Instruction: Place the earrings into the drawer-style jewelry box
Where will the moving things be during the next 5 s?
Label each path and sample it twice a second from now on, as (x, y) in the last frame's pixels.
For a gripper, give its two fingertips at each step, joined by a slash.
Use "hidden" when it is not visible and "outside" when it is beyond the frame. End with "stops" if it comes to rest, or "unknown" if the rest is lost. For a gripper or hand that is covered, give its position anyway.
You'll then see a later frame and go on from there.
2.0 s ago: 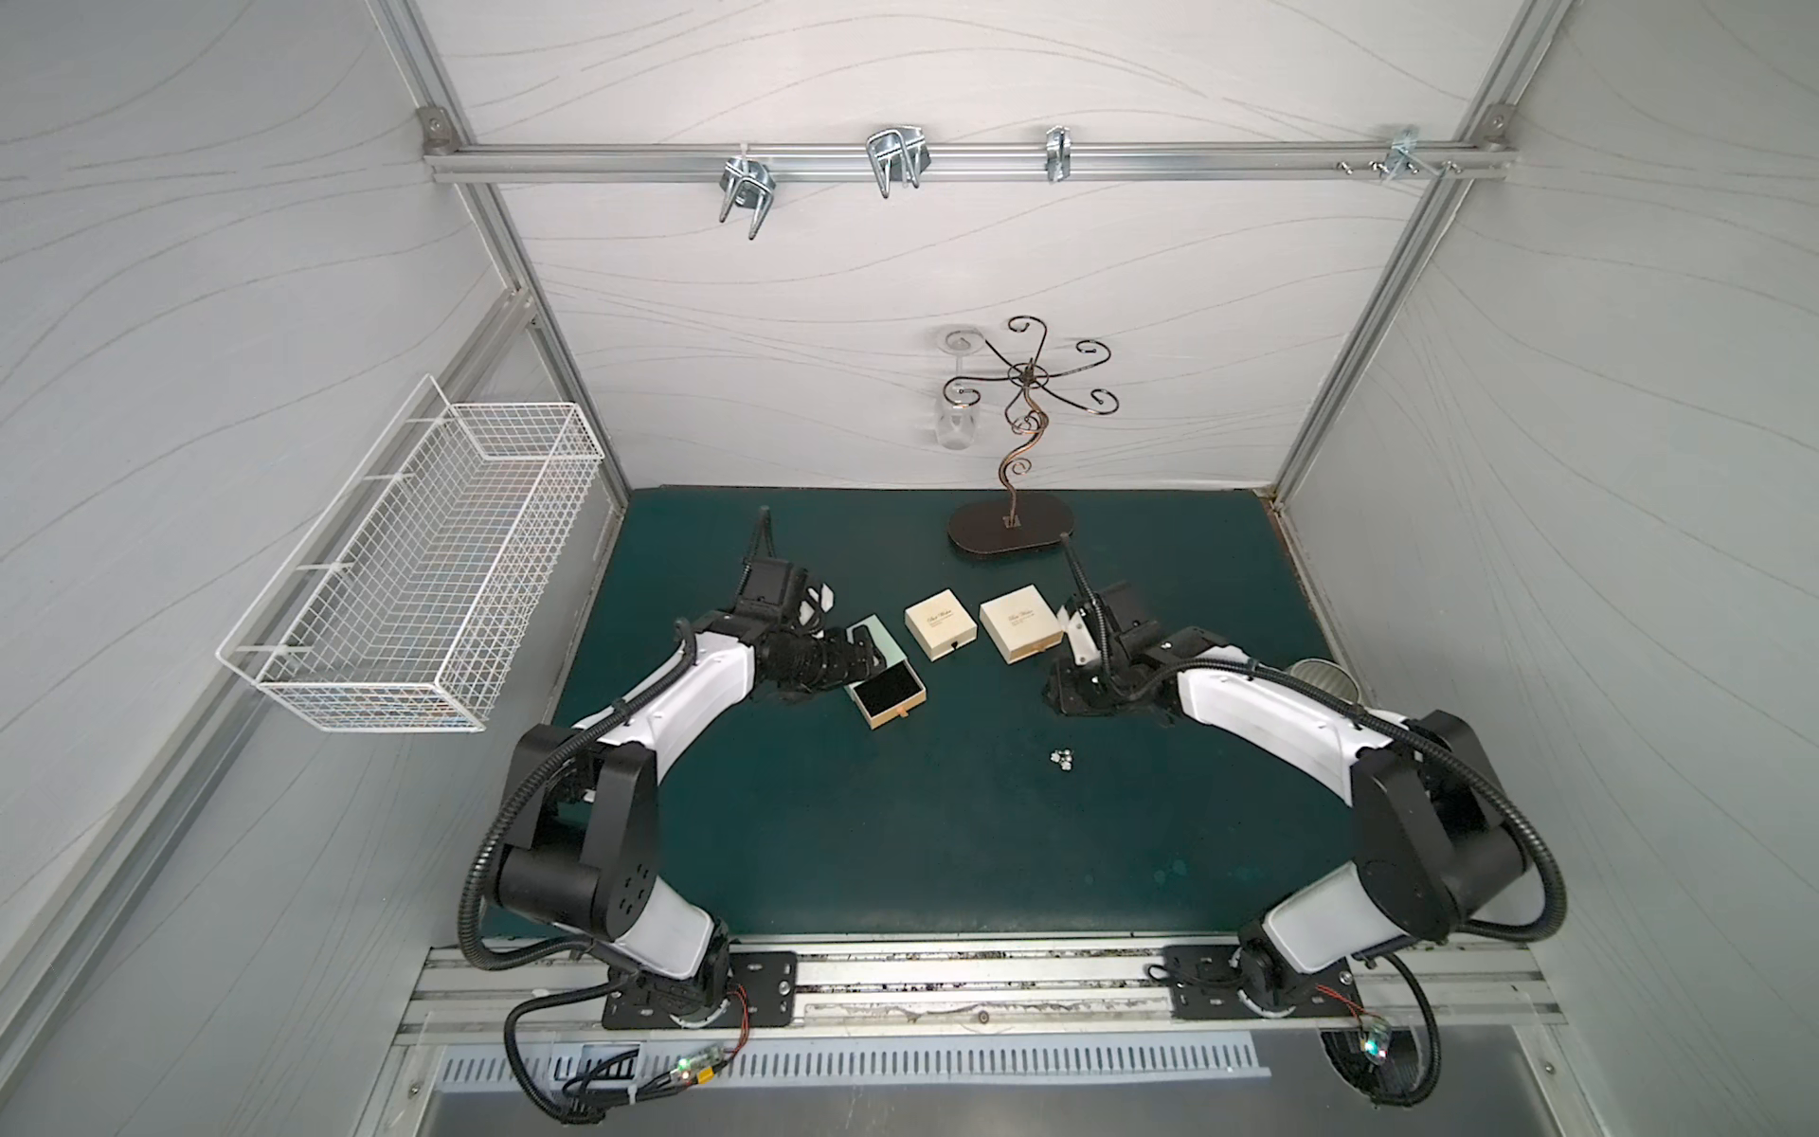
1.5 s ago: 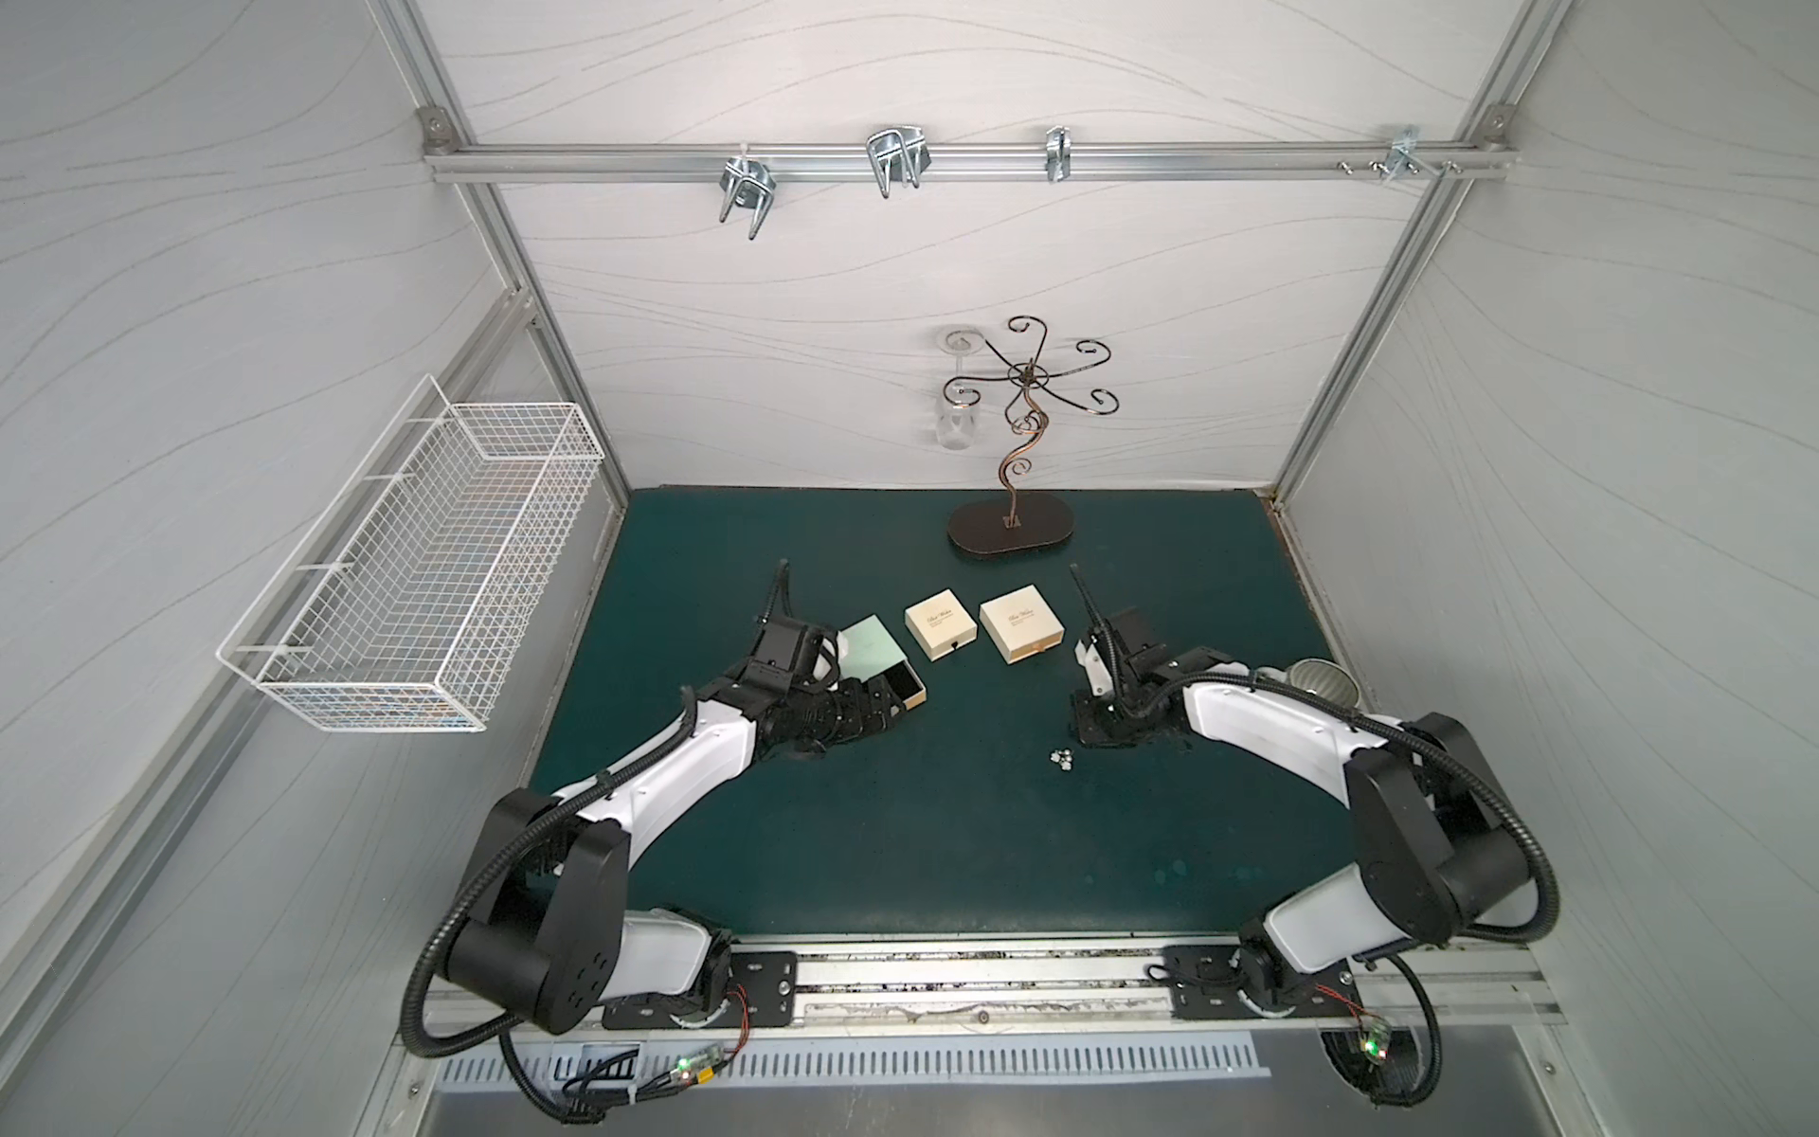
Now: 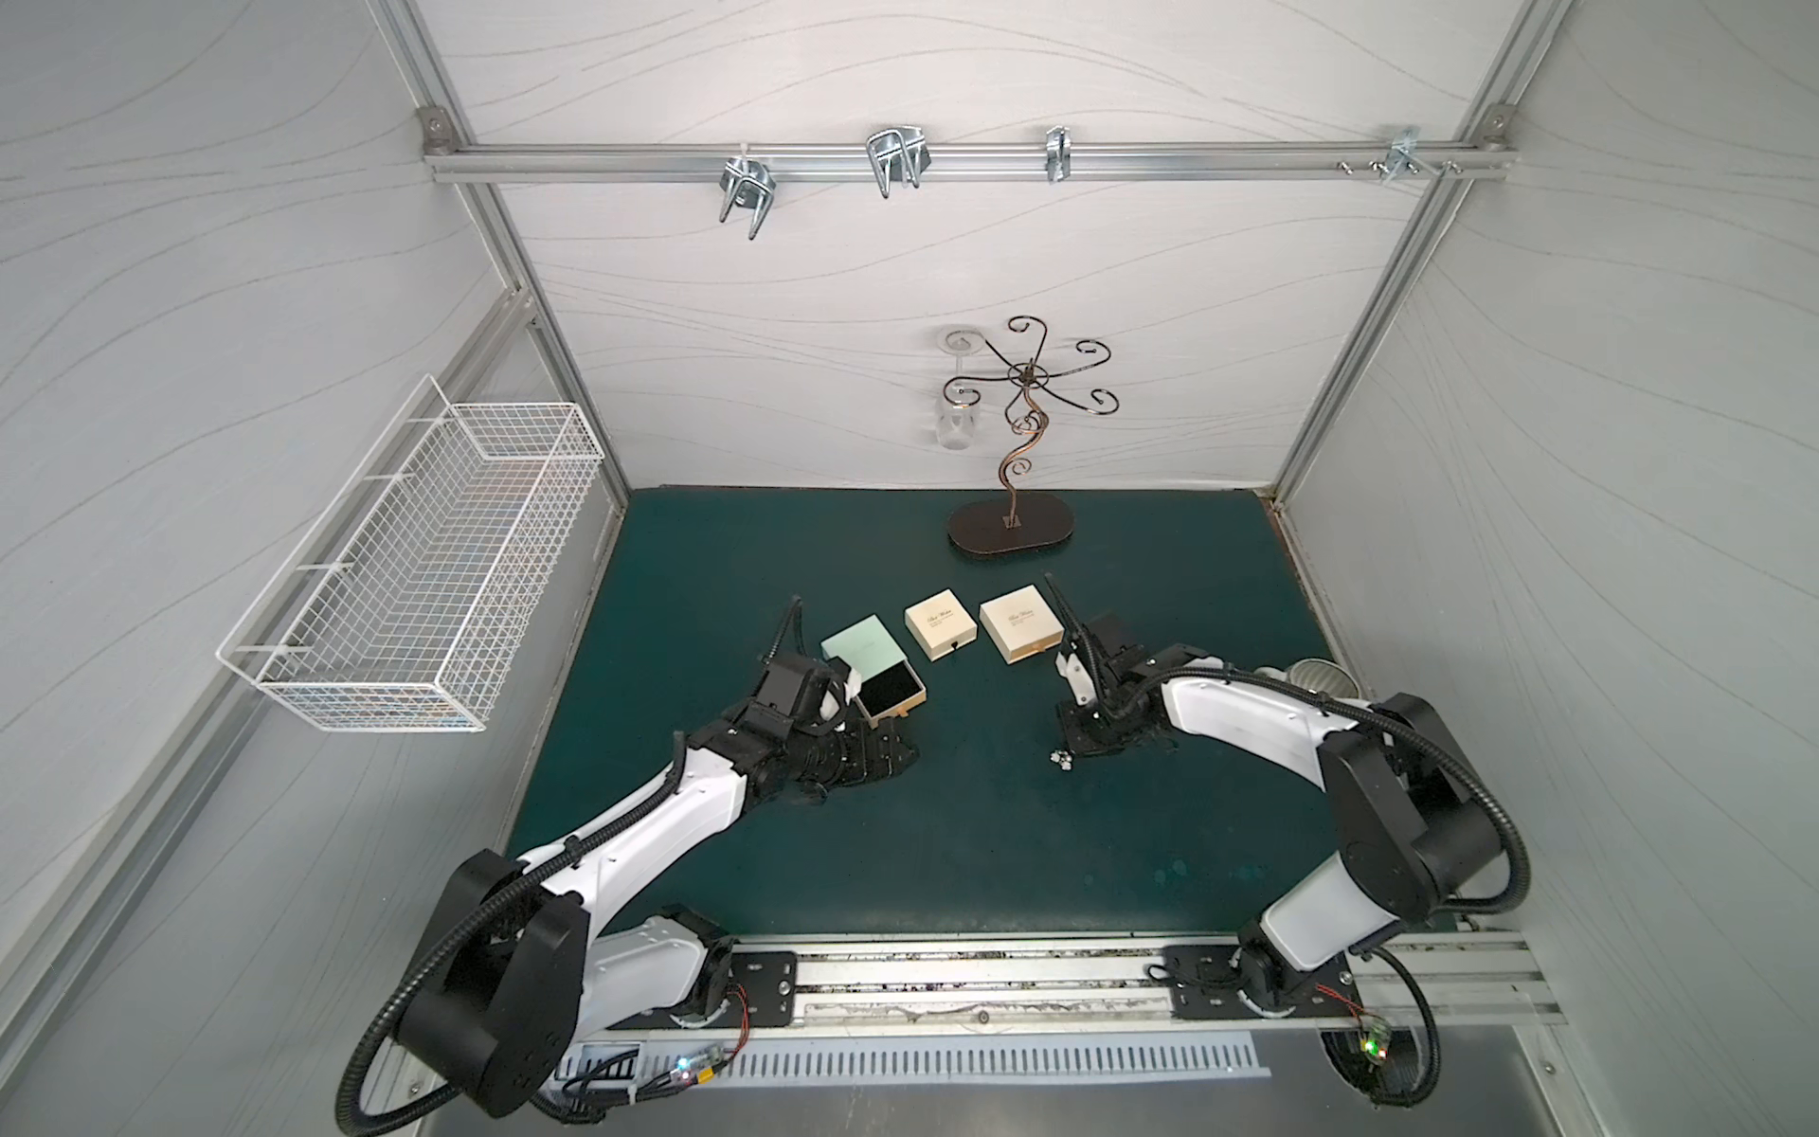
small pearl earring: (1057, 756) (1057, 756) (1057, 756) (1054, 746) (1020, 720) (949, 693) (891, 681) (875, 688) stops
left gripper: (918, 756)/(907, 736) (923, 756)/(912, 736) (927, 756)/(915, 736) (924, 755)/(913, 735) (912, 766)/(901, 747) (891, 797)/(880, 779) (890, 812)/(879, 795) stops
right gripper: (1063, 756)/(1054, 748) (1062, 759)/(1054, 752) (1060, 759)/(1054, 753) (1057, 749)/(1051, 743) (1023, 723)/(1017, 717) (951, 695)/(946, 690) (894, 684)/(888, 678) (878, 691)/(871, 685) (888, 690)/(879, 680) (968, 687)/(960, 675) (1059, 741)/(1051, 729)

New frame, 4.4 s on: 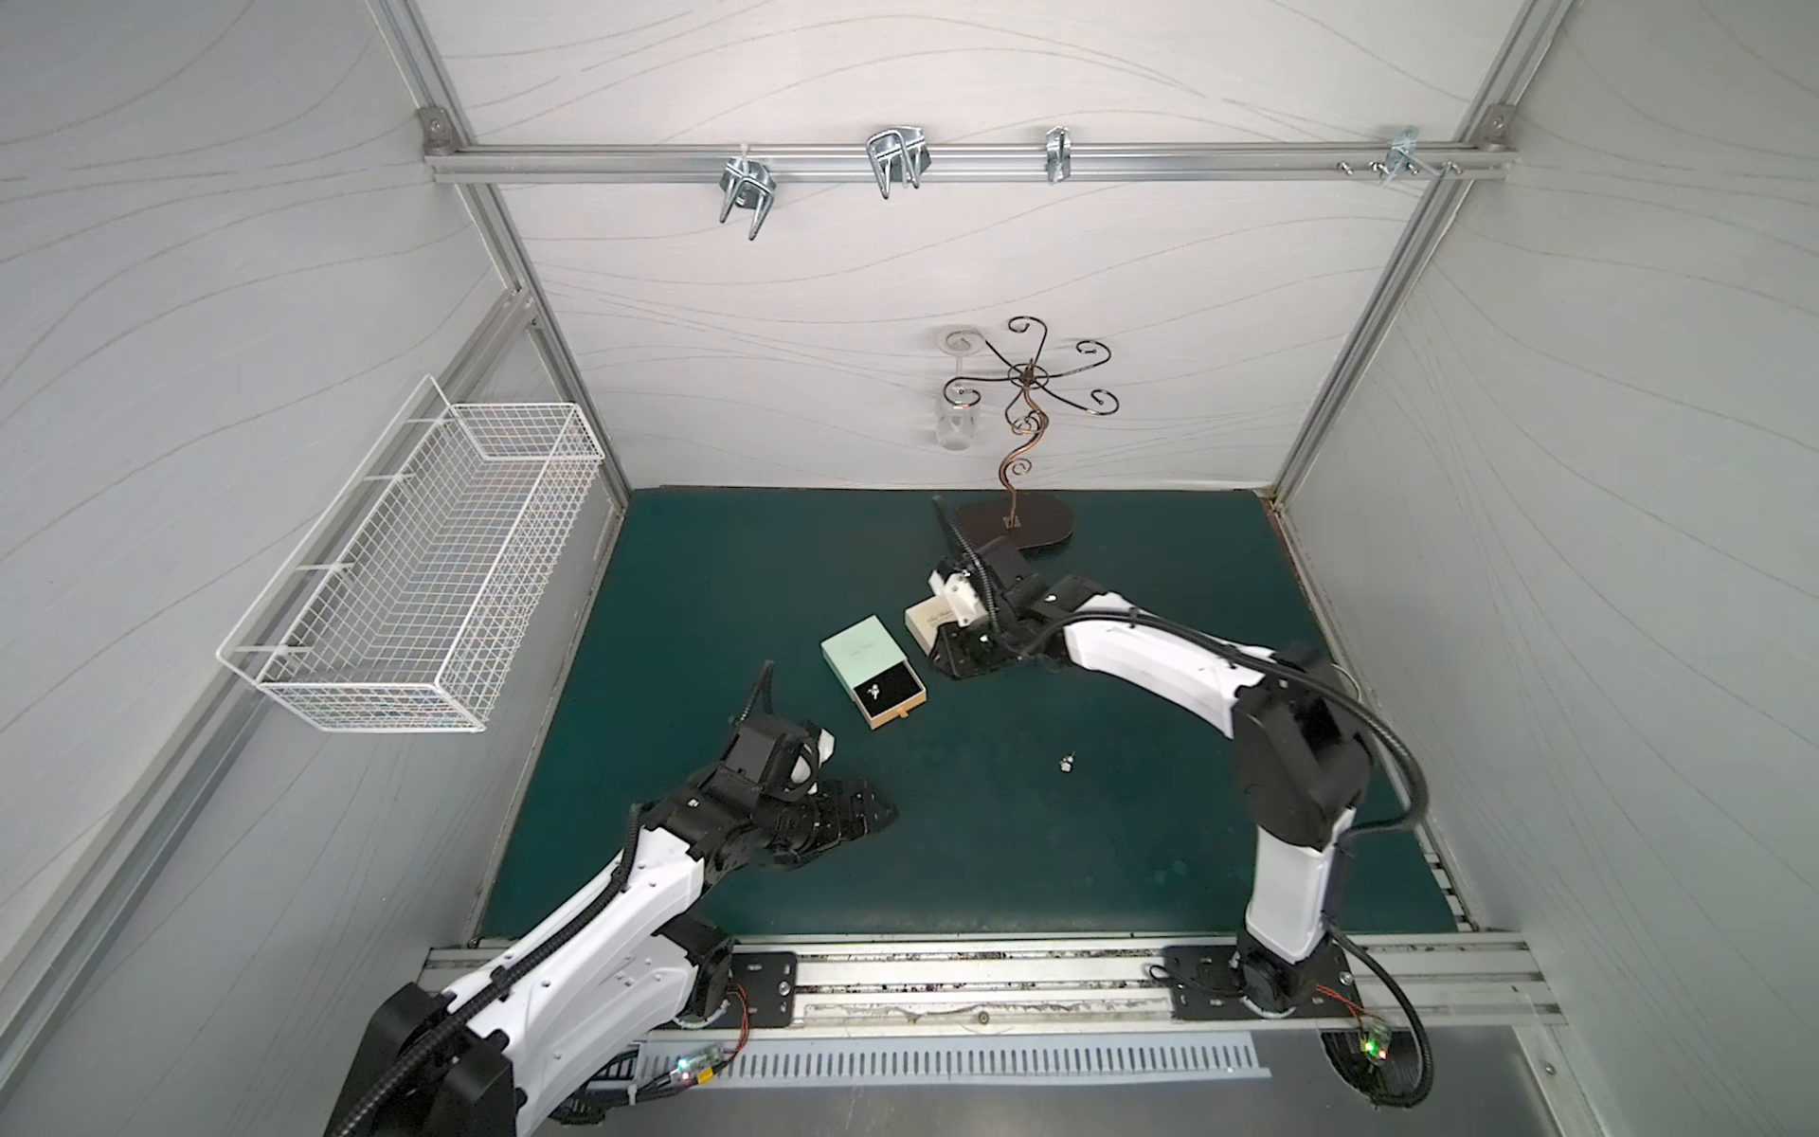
small pearl earring: (1066, 762) (1066, 762) (1066, 762) (1066, 762) (1065, 763) (1061, 760) (1036, 733) (953, 703) (903, 682) stops
right gripper: (938, 674)/(929, 662) (1055, 733)/(1046, 721) (1071, 763)/(1062, 753) (1069, 767)/(1060, 760) (1068, 767)/(1060, 762) (1064, 762)/(1058, 756) (1039, 733)/(1031, 728) (956, 706)/(950, 700) (906, 685)/(900, 679) (897, 685)/(891, 679) (925, 693)/(917, 684)

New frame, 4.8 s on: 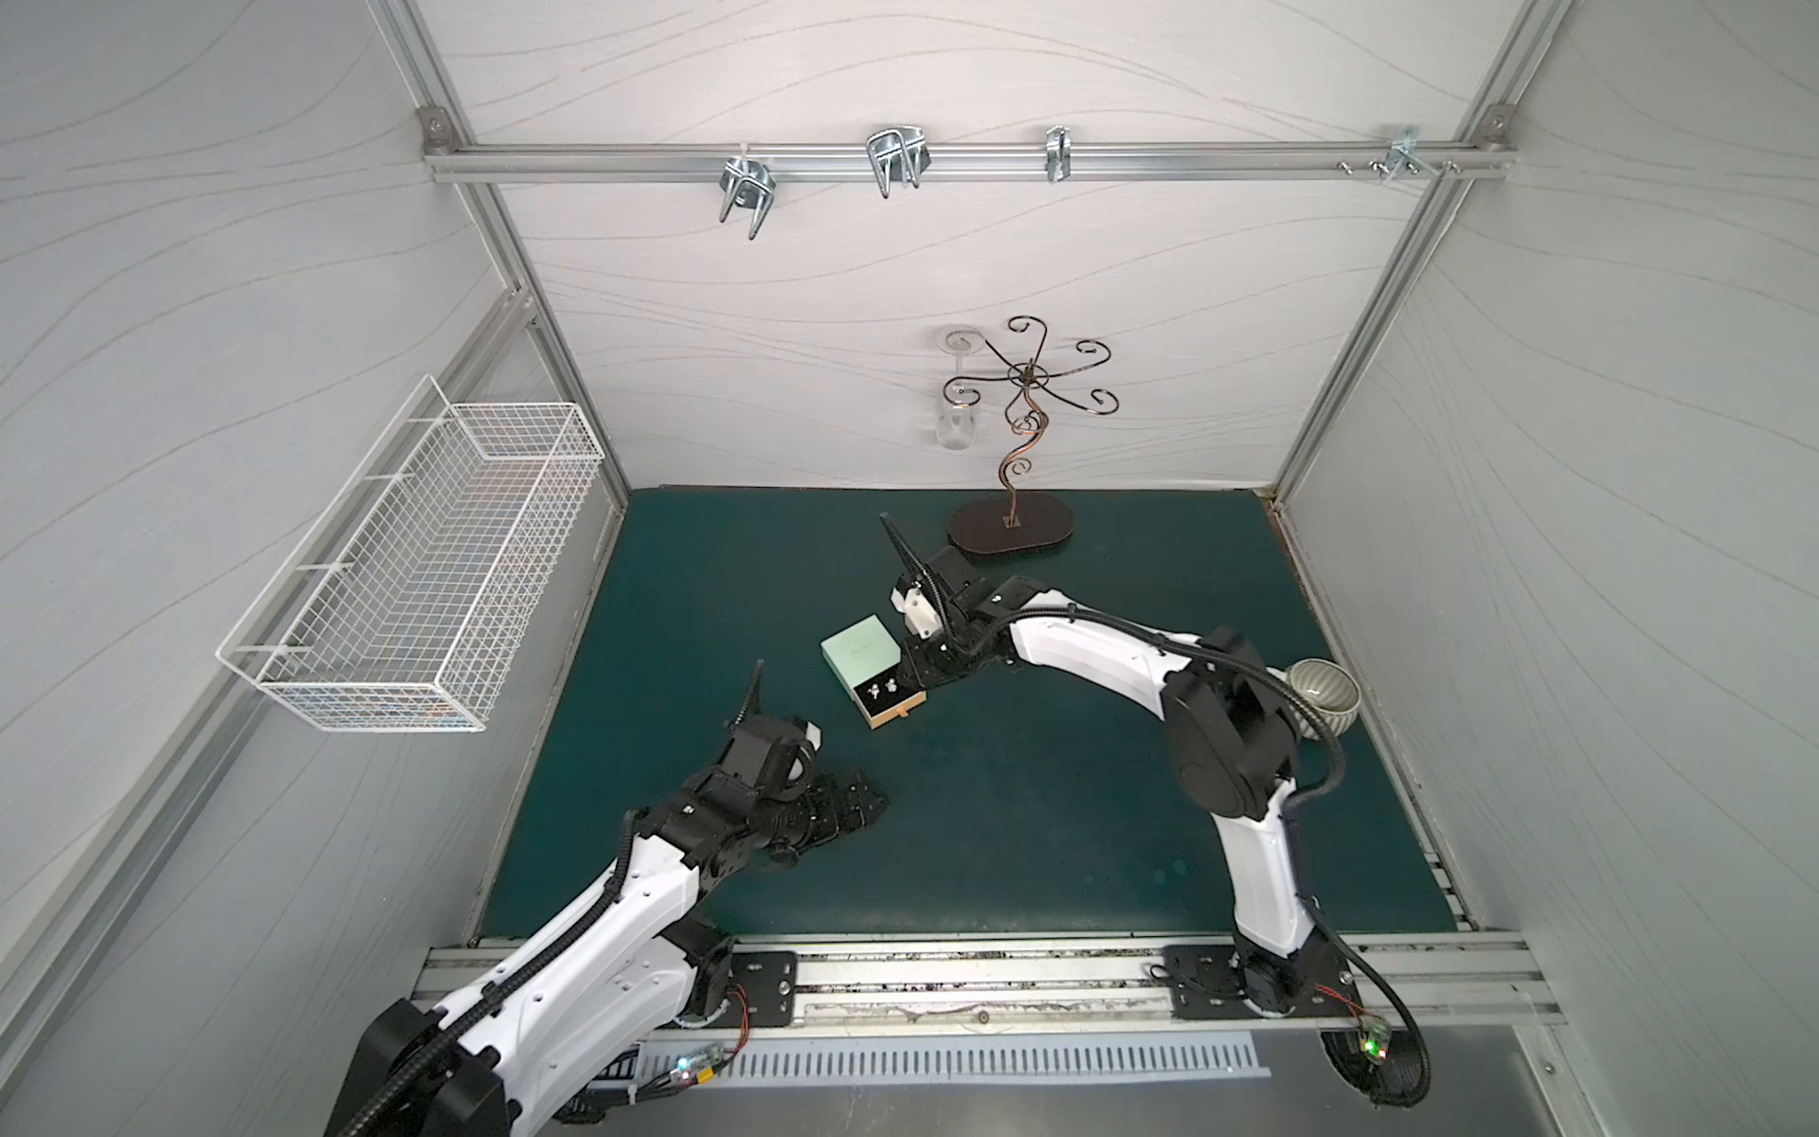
left gripper: (884, 804)/(873, 787) (884, 757)/(875, 733) (868, 656)/(861, 633) (877, 607)/(865, 587) (896, 588)/(880, 566) stops
right gripper: (909, 688)/(901, 679) (957, 704)/(950, 693) (972, 723)/(966, 712) (934, 736)/(929, 727) (921, 727)/(918, 719) (915, 723)/(912, 714) (911, 720)/(908, 712) (903, 716)/(900, 707) (886, 707)/(883, 699) stops

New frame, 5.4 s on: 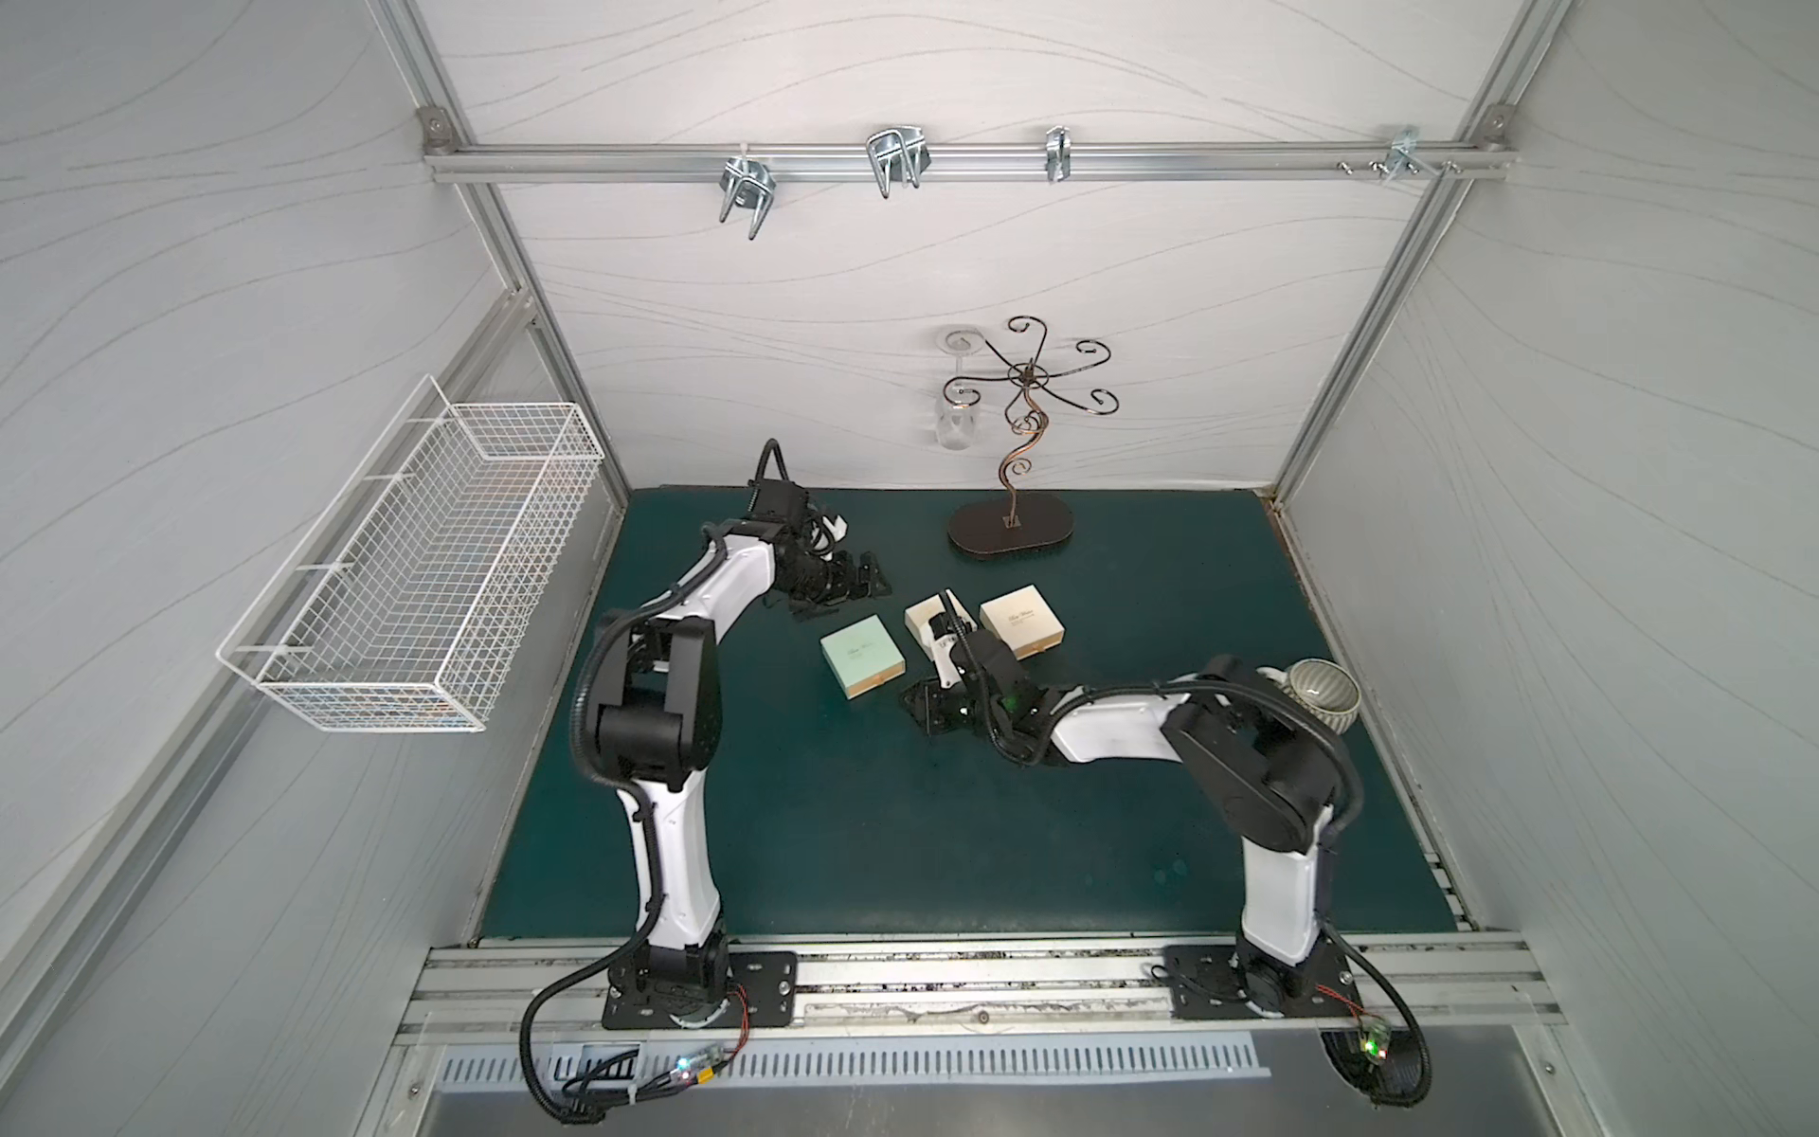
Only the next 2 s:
left gripper: (890, 586)/(875, 563) (796, 611)/(787, 580) (770, 699)/(762, 671) stops
right gripper: (907, 708)/(904, 696) (1091, 625)/(1083, 597) (1140, 708)/(1134, 679) (1137, 696)/(1137, 671) (1147, 684)/(1147, 658)

